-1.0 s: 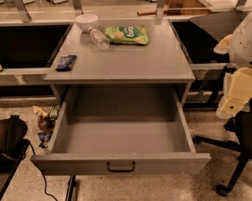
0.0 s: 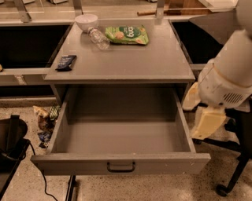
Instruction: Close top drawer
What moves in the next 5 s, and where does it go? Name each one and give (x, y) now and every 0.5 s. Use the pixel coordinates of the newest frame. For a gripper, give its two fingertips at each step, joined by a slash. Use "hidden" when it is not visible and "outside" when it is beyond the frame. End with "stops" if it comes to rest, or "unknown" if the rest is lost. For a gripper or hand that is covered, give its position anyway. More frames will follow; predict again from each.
gray drawer with black handle: (121, 130) (121, 130) (121, 130) (121, 130) (121, 130) (121, 130) (121, 130) (121, 127) (121, 119) (121, 115) (121, 113)
white gripper with yellow fingers: (185, 108)/(195, 136) (178, 128)/(185, 149) (171, 147)/(176, 163) (166, 166)/(169, 177) (164, 183)/(166, 192) (165, 186)/(167, 196) (164, 178)/(169, 196) (163, 165)/(173, 198) (164, 147)/(182, 199) (163, 142)/(181, 194) (162, 140)/(177, 180)

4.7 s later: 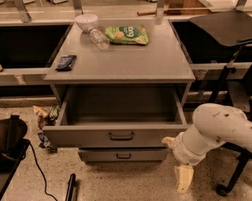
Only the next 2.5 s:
gray drawer with black handle: (121, 113) (121, 112) (121, 111) (121, 109) (121, 104) (121, 101)
white gripper with yellow fingers: (162, 141)/(181, 192) (162, 139)/(175, 174) (161, 138)/(168, 156) (161, 132)/(166, 145) (160, 119)/(171, 148) (159, 110)/(174, 150)

